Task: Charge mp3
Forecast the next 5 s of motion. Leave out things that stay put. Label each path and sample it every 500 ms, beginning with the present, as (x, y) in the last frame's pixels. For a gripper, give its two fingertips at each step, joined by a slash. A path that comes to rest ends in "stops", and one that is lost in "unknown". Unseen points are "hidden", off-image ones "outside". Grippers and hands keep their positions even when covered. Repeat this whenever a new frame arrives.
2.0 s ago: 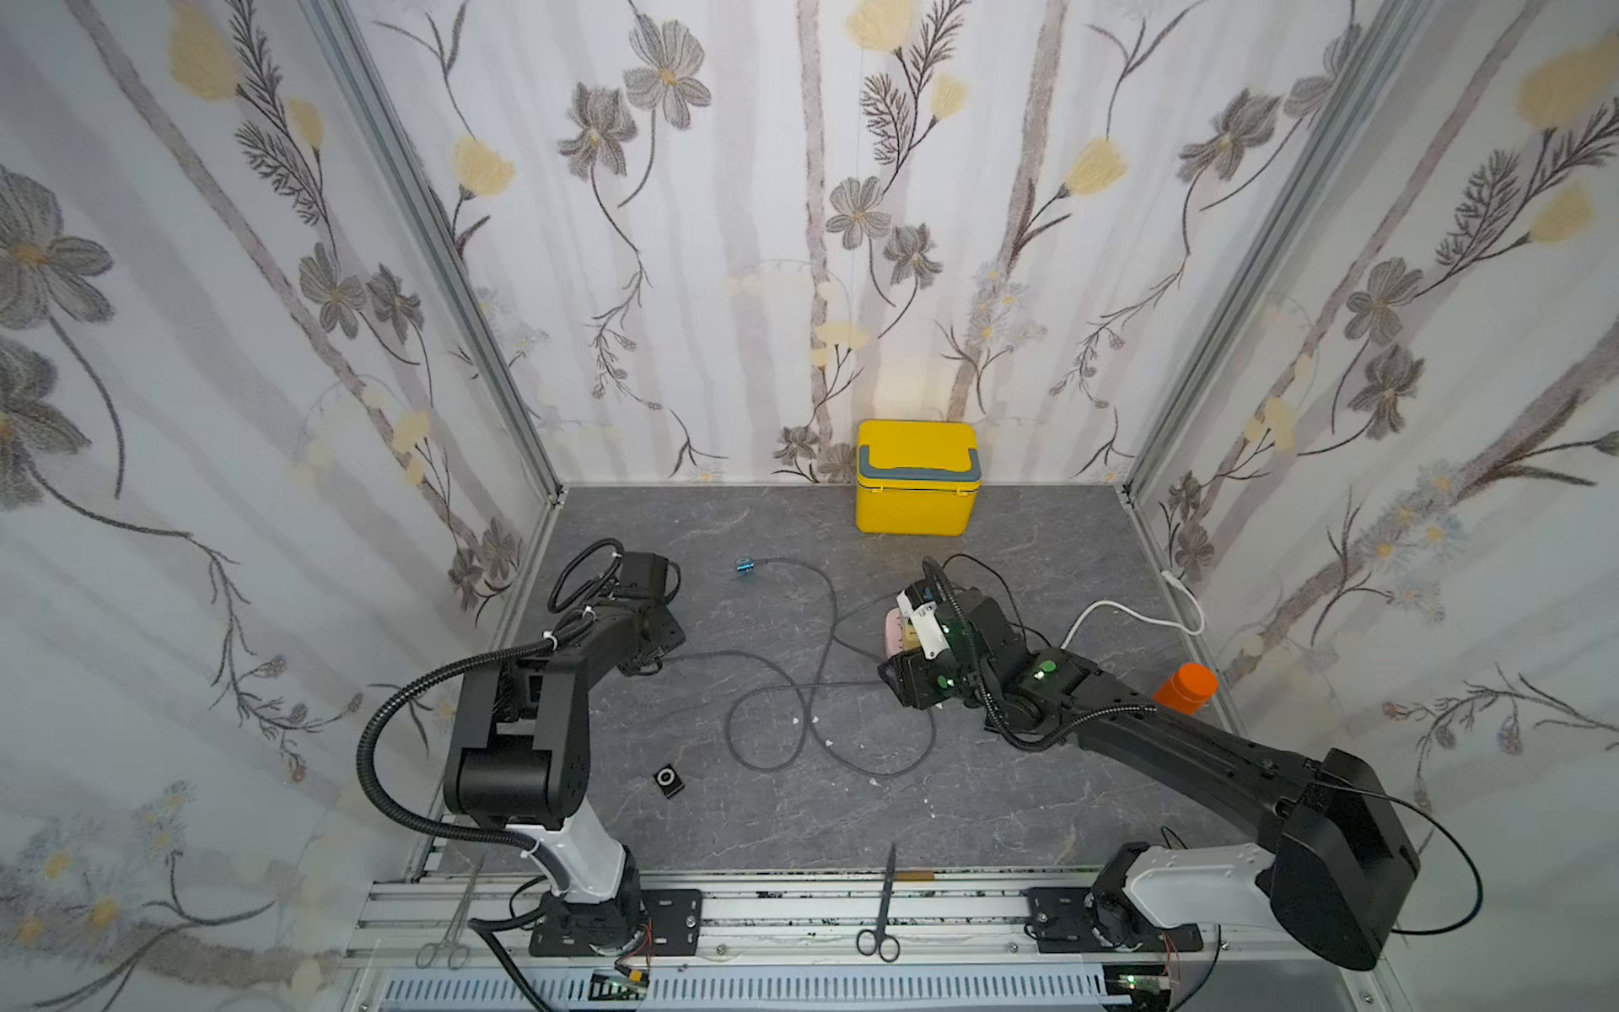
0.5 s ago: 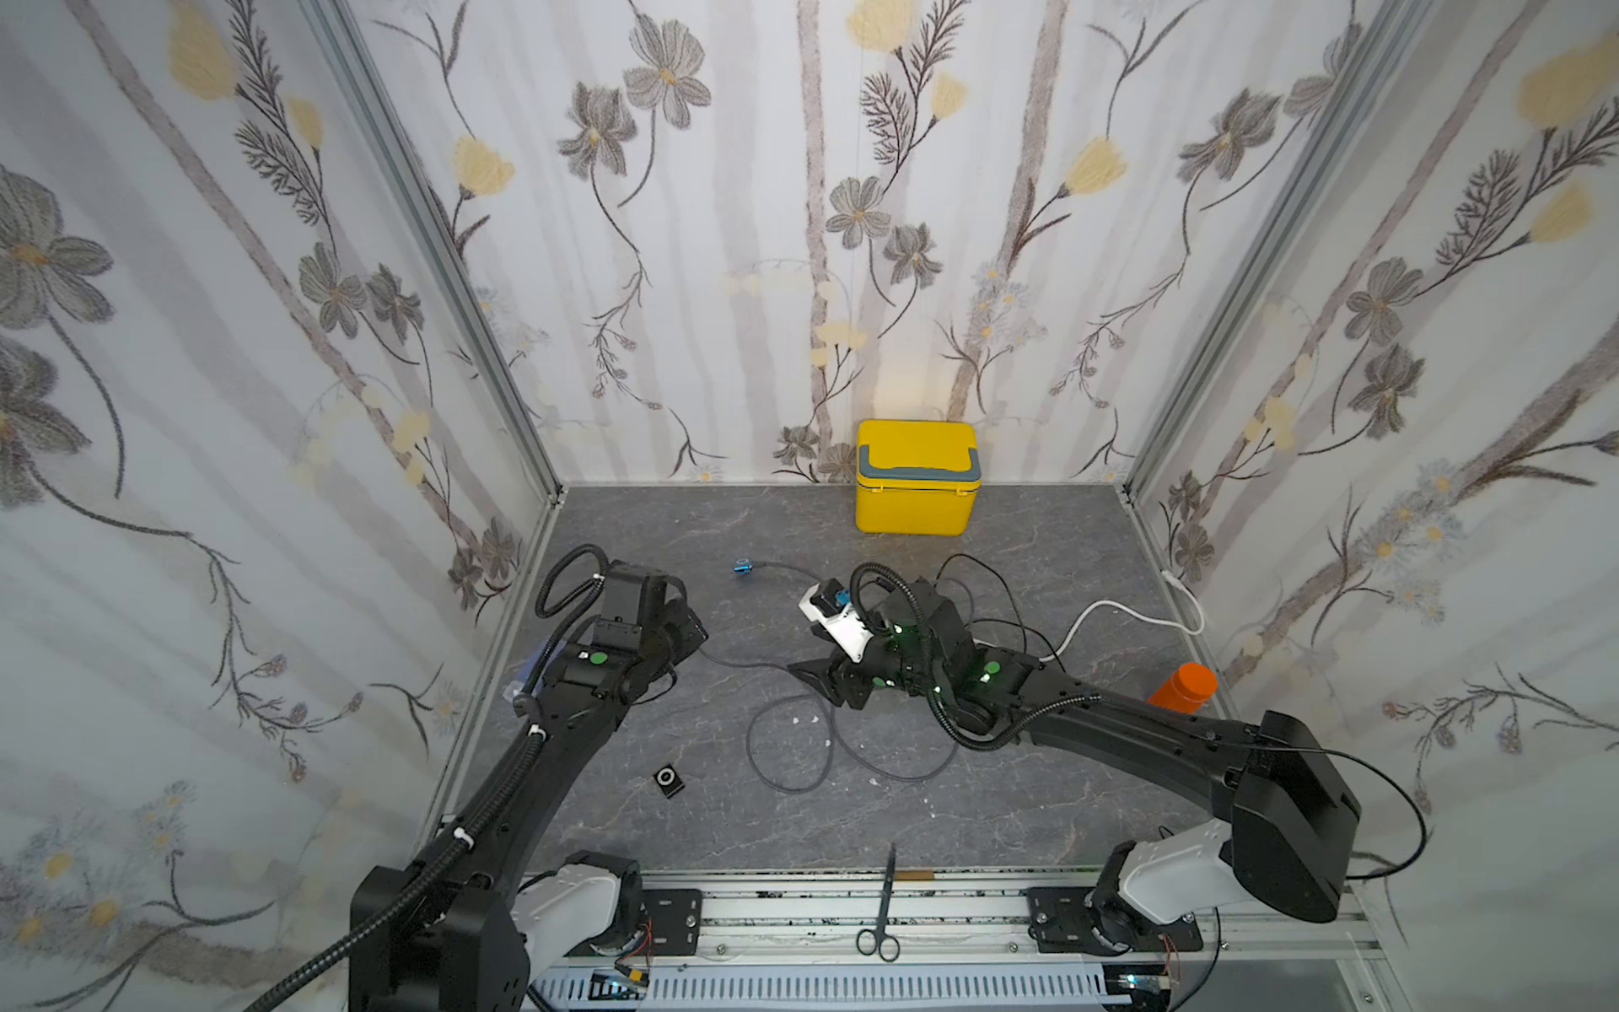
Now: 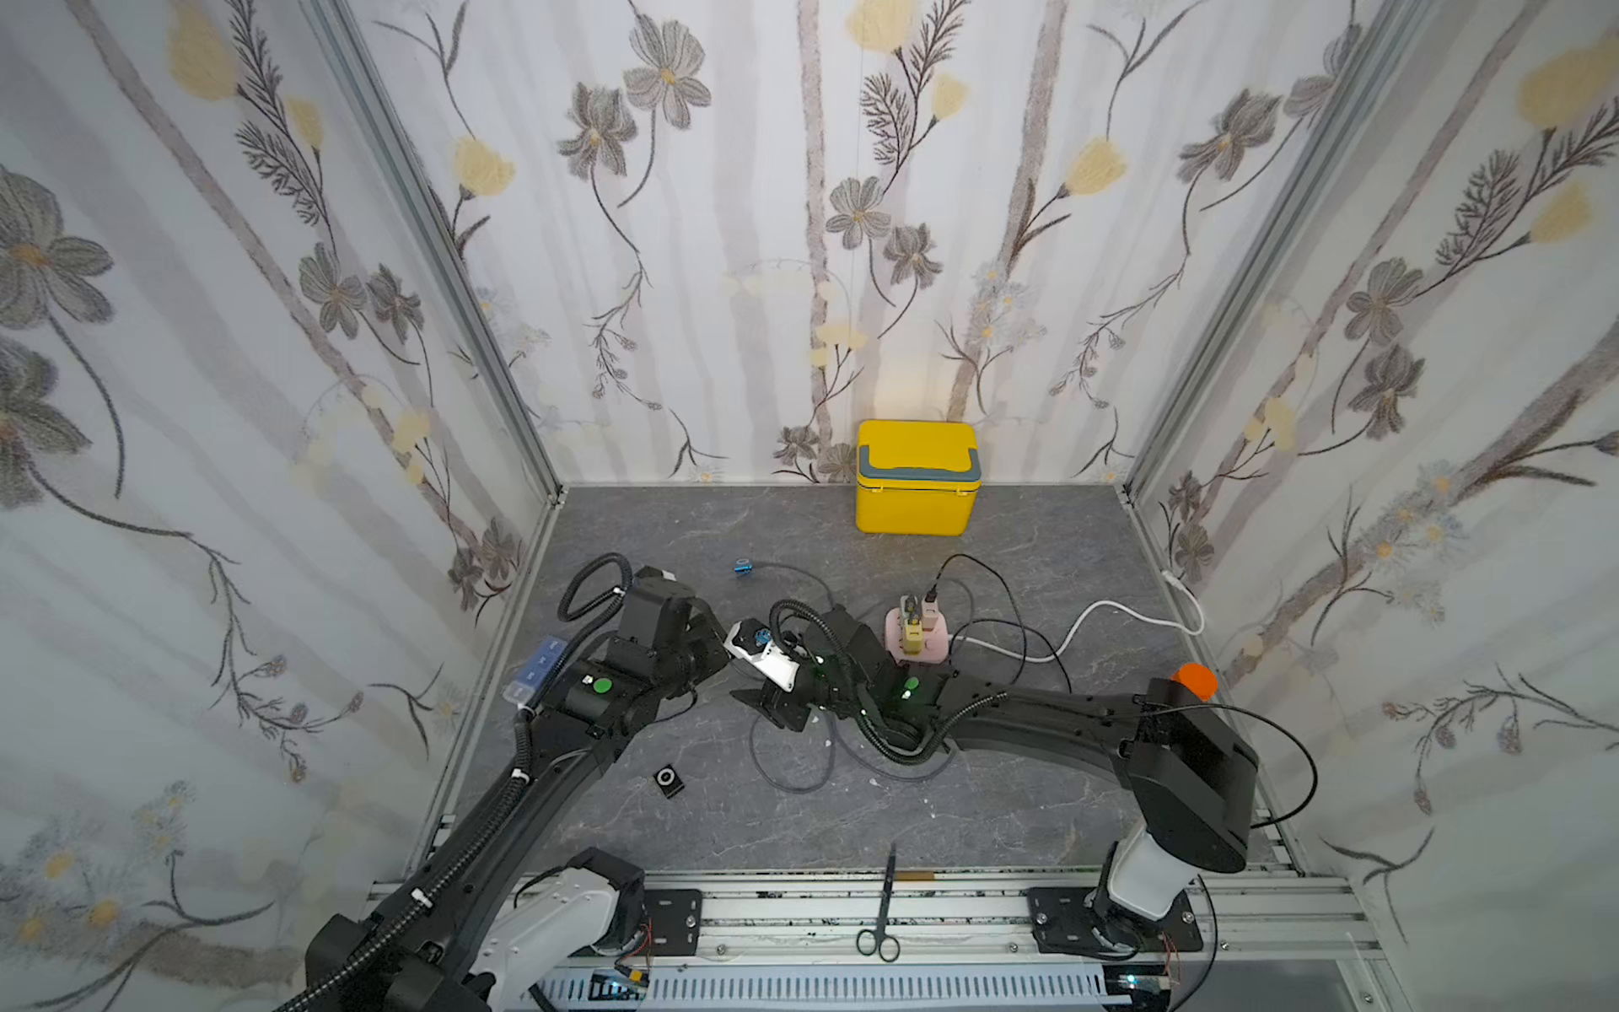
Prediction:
grey charging cable: (832, 696) (832, 696) (832, 696) (832, 698) (835, 698) (847, 701) (863, 683) stops
robot's left gripper: (723, 641)/(727, 639) (717, 646)/(720, 643) (710, 649)/(713, 647) (715, 656)/(718, 653) (728, 642)/(731, 640) (672, 620)/(723, 587) (709, 574)/(744, 588) (784, 545)/(798, 572) (804, 561)/(812, 583) (817, 570)/(822, 585) (820, 580)/(821, 584)
robot's right gripper: (725, 690)/(743, 652) (717, 659)/(722, 652) (715, 666)/(727, 646) (740, 685)/(748, 671) (749, 678)/(750, 678) (768, 667)/(768, 667) (804, 630)/(804, 630) (824, 635)/(824, 635) stops

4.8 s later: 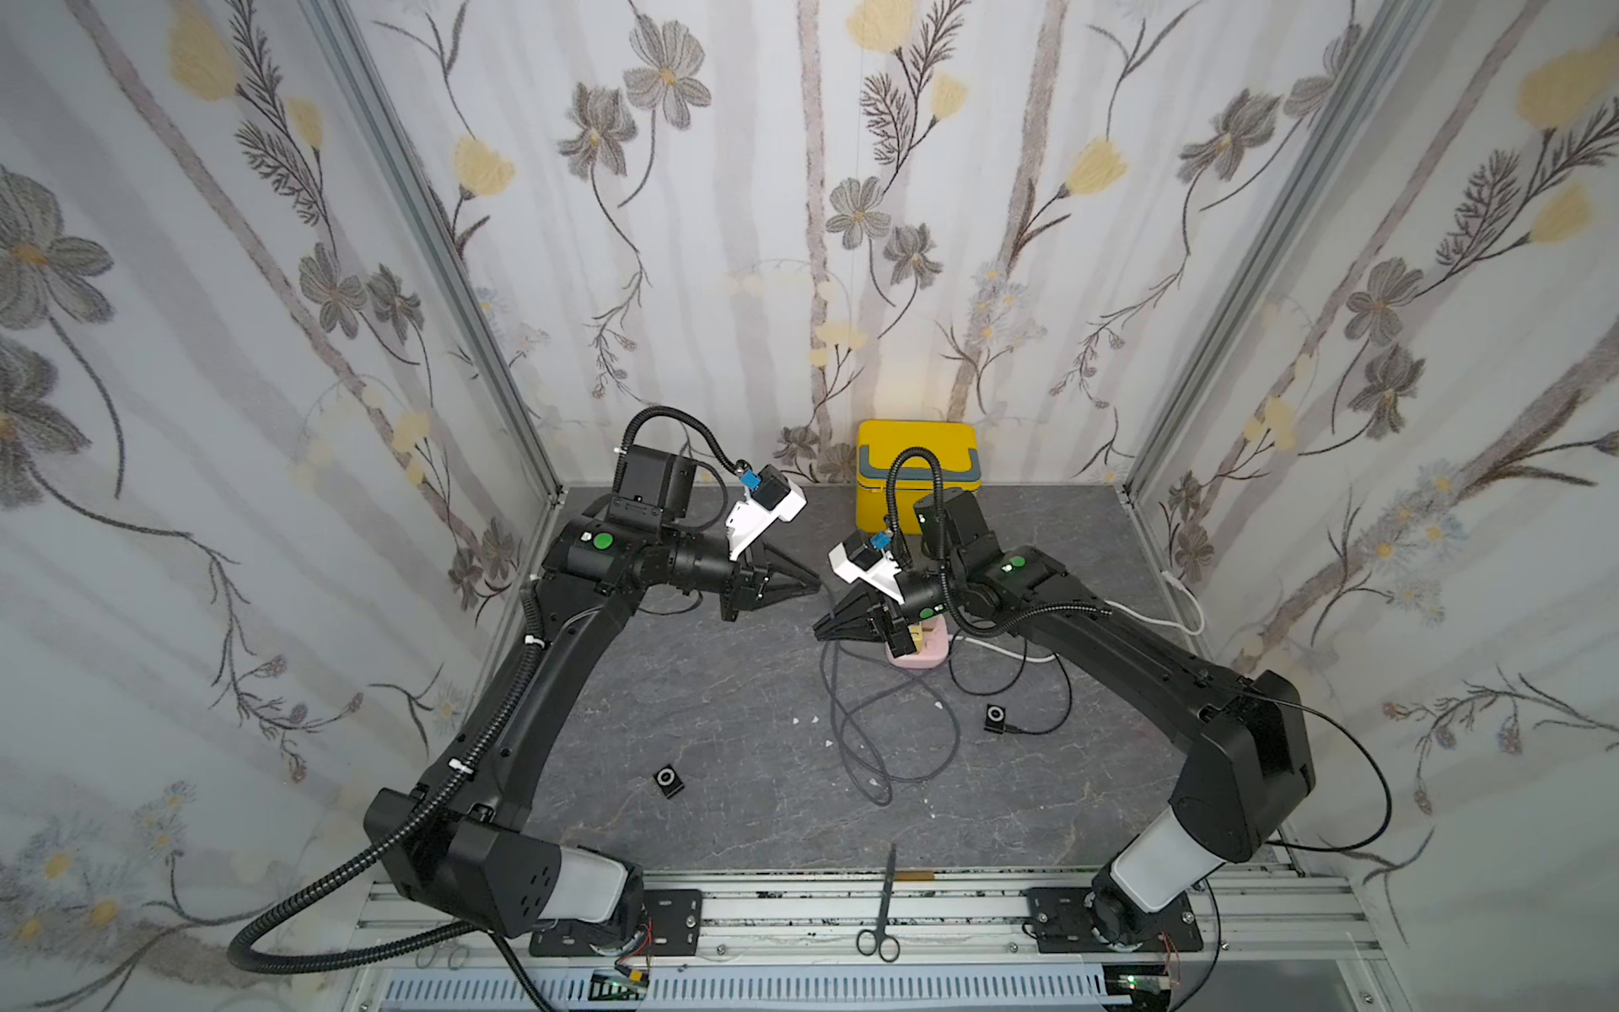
robot's left gripper: (820, 581)/(821, 585) (804, 563)/(806, 566) (694, 514)/(698, 515) (720, 555)/(723, 555) (741, 577)/(743, 577) (724, 569)/(726, 568) (734, 568)/(736, 568) (739, 582)/(741, 582) (749, 586)/(751, 585) (747, 583)/(758, 579) (727, 604)/(756, 620)
robot's right gripper: (813, 640)/(813, 639) (832, 637)/(836, 598) (866, 576)/(894, 541) (763, 633)/(783, 597) (744, 611)/(760, 579) (785, 591)/(794, 577) (736, 632)/(745, 615) (769, 607)/(777, 583) (785, 601)/(783, 586) (798, 588)/(798, 588) (810, 547)/(810, 547)

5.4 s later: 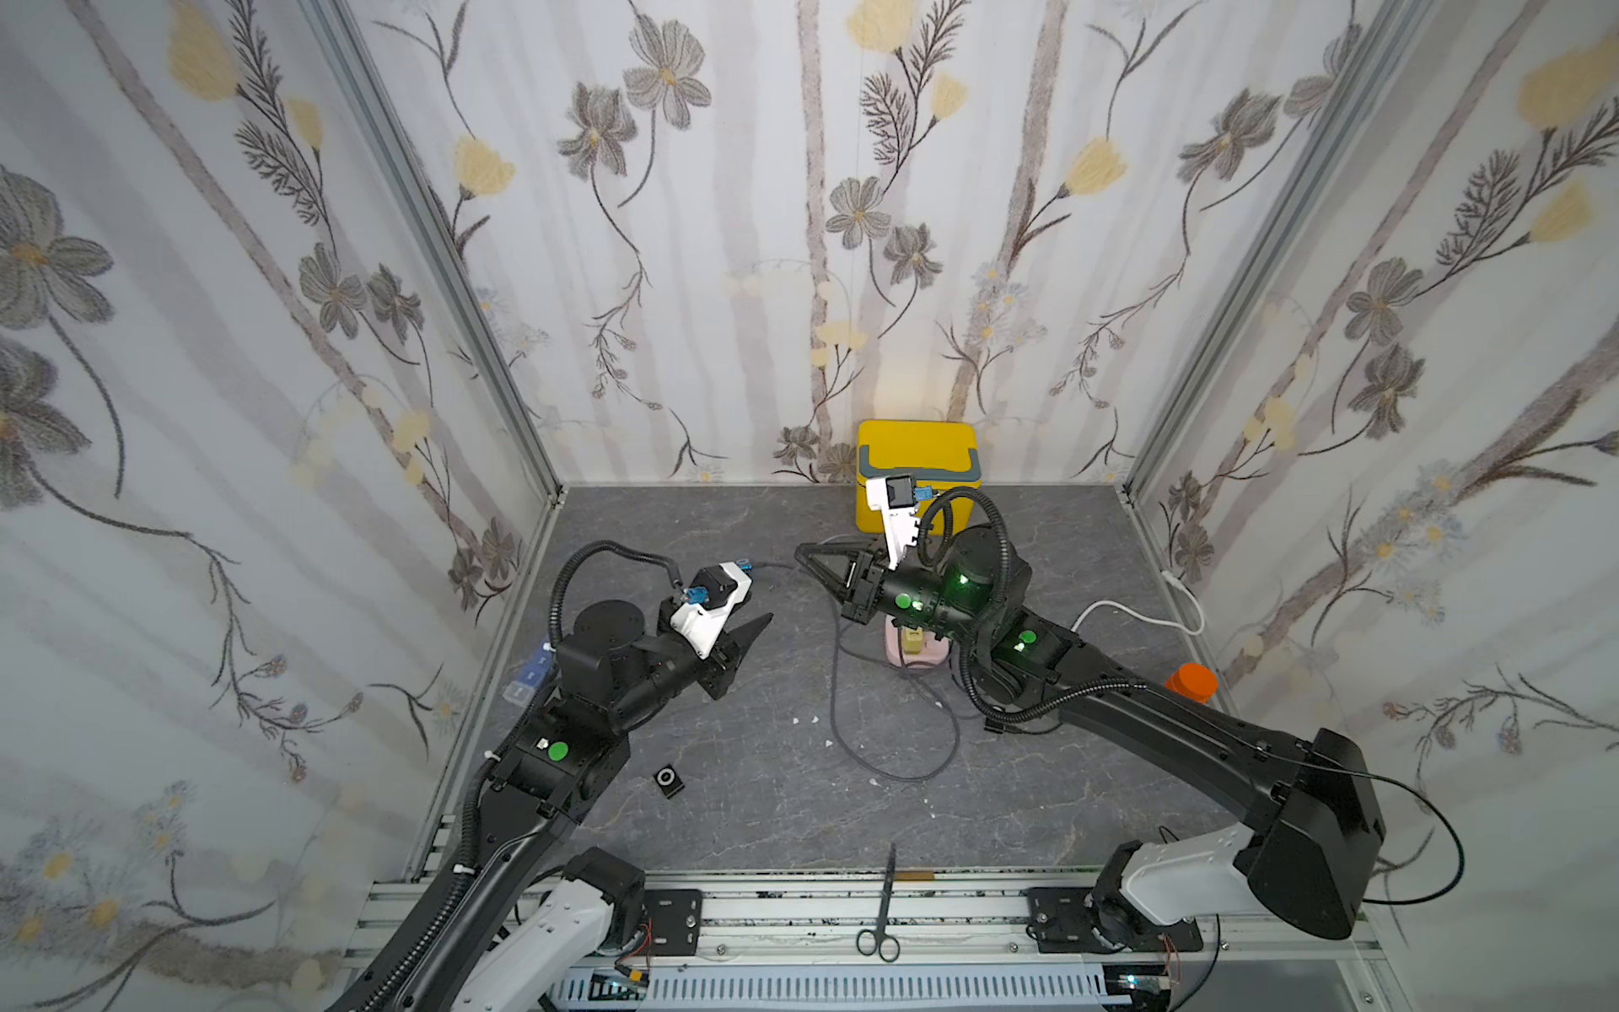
robot's left gripper: (751, 596)/(770, 616) (780, 590)/(794, 610) (776, 588)/(786, 601) (773, 594)/(783, 607) (778, 601)/(783, 608) (776, 602)/(781, 609) (778, 609)/(782, 616) (779, 618)/(783, 625) (775, 625)/(779, 632) (773, 637)/(777, 645) (757, 619)/(775, 652)
robot's right gripper: (798, 560)/(798, 560) (793, 572)/(793, 572) (796, 575)/(796, 575) (799, 577)/(799, 577) (796, 581)/(796, 581) (786, 602)/(793, 596) (778, 617)/(782, 612) (776, 620)/(779, 617) (774, 629)/(774, 628) (770, 642)/(771, 641) (781, 642)/(781, 642)

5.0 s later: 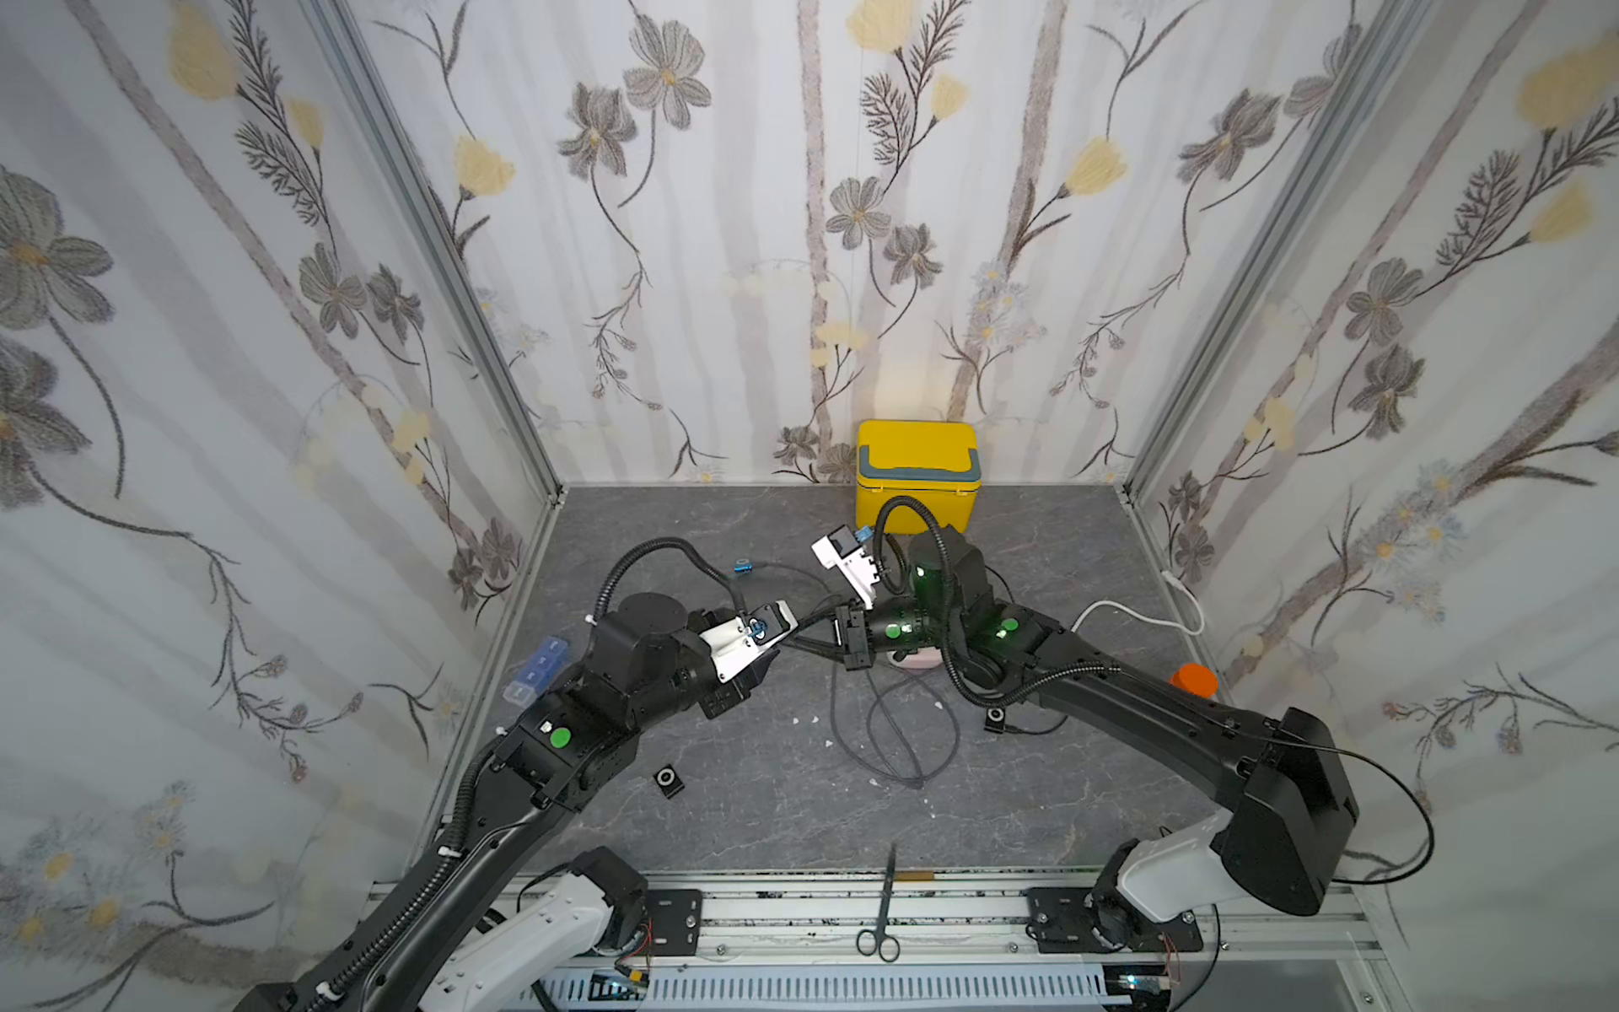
small black mp3 player: (668, 779) (668, 779) (668, 779) hidden hidden hidden hidden (723, 746) (726, 746) hidden (726, 749)
robot's left gripper: (757, 619)/(775, 652) (721, 639)/(749, 648) (684, 713)/(710, 700) (651, 799)/(686, 770) (648, 794)/(677, 762) (665, 789)/(694, 764) (688, 767)/(709, 753) (727, 728)/(754, 722) (703, 744)/(740, 741) (709, 746)/(747, 744) (720, 746)/(748, 745)
robot's right gripper: (781, 642)/(781, 642) (837, 597)/(837, 597) (866, 590)/(866, 590) (868, 579)/(869, 579) (867, 578)/(868, 578) (869, 577)/(869, 577) (874, 579)/(874, 579) (887, 585)/(888, 585) (890, 591)/(891, 591) stops

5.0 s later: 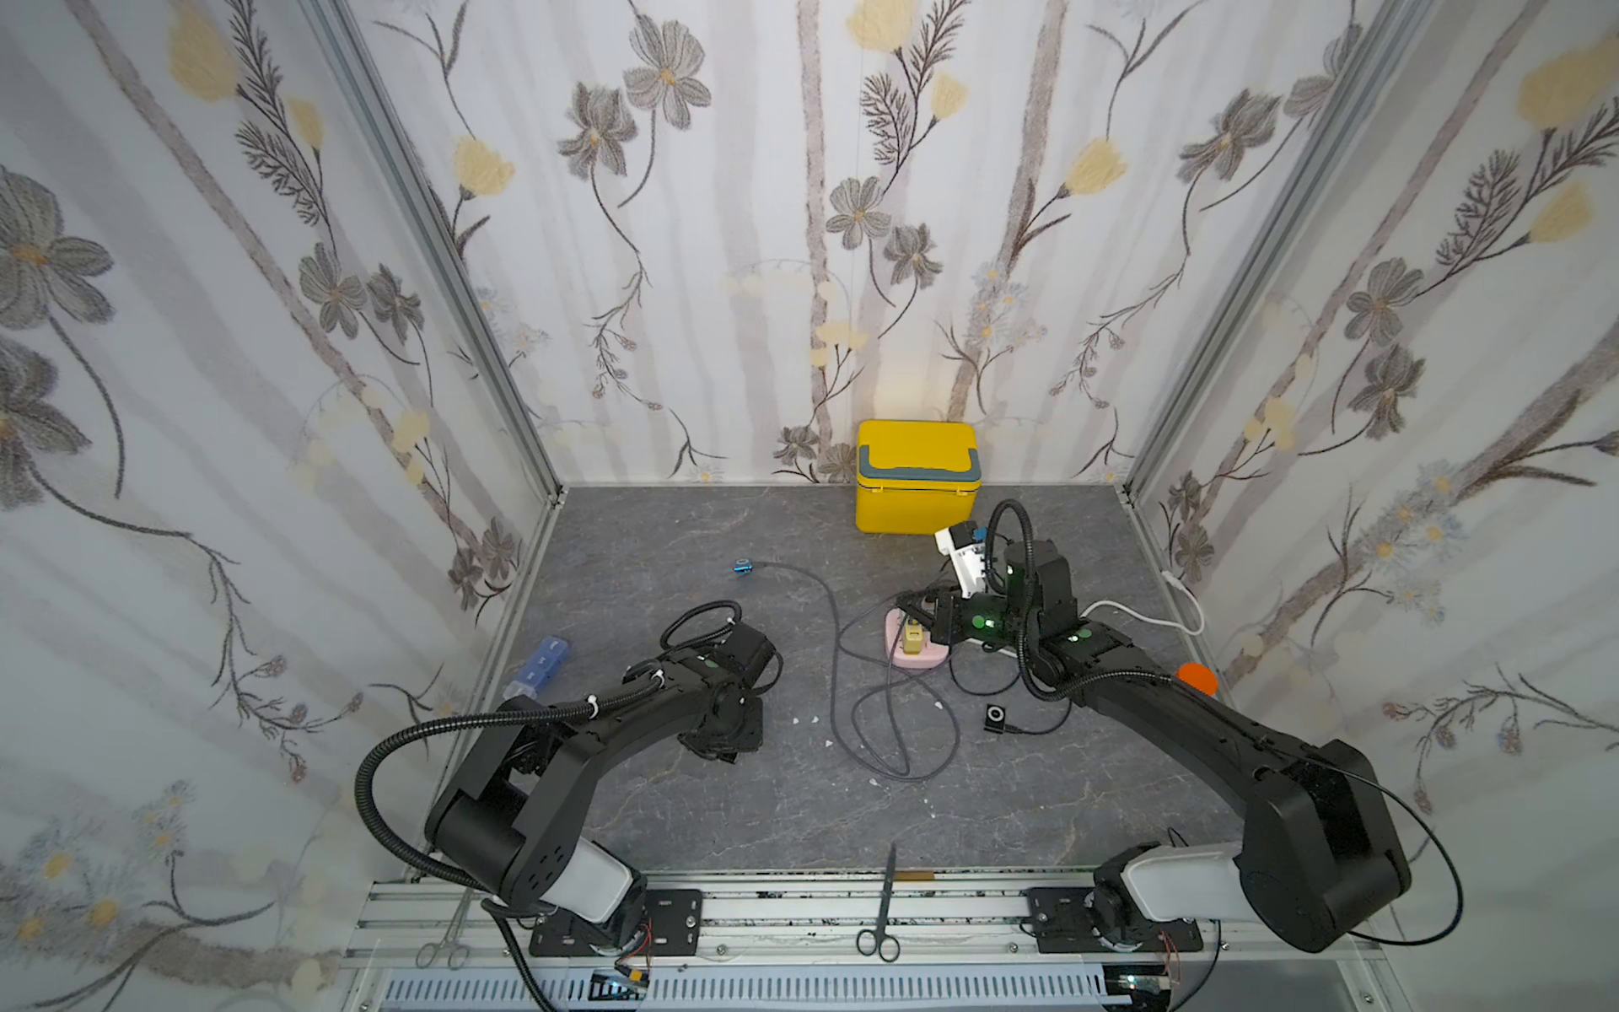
small black mp3 player: (726, 749) (726, 749) (728, 750) (731, 751) (734, 751) (761, 754) (797, 670) (799, 650) stops
robot's left gripper: (720, 746)/(748, 745) (720, 752)/(746, 751) (722, 755)/(749, 754) (723, 757)/(749, 757) (728, 758)/(746, 758) (756, 747)/(773, 744) (791, 669)/(805, 662) (795, 644)/(808, 637) stops
robot's right gripper: (899, 597)/(899, 597) (901, 600)/(901, 600) (903, 601)/(904, 601) (904, 603)/(905, 603) (907, 605)/(908, 604) (902, 608)/(903, 608) (844, 634)/(844, 634) (817, 647)/(818, 647) (815, 645)/(816, 645) (807, 651)/(808, 651) (804, 652)/(805, 651)

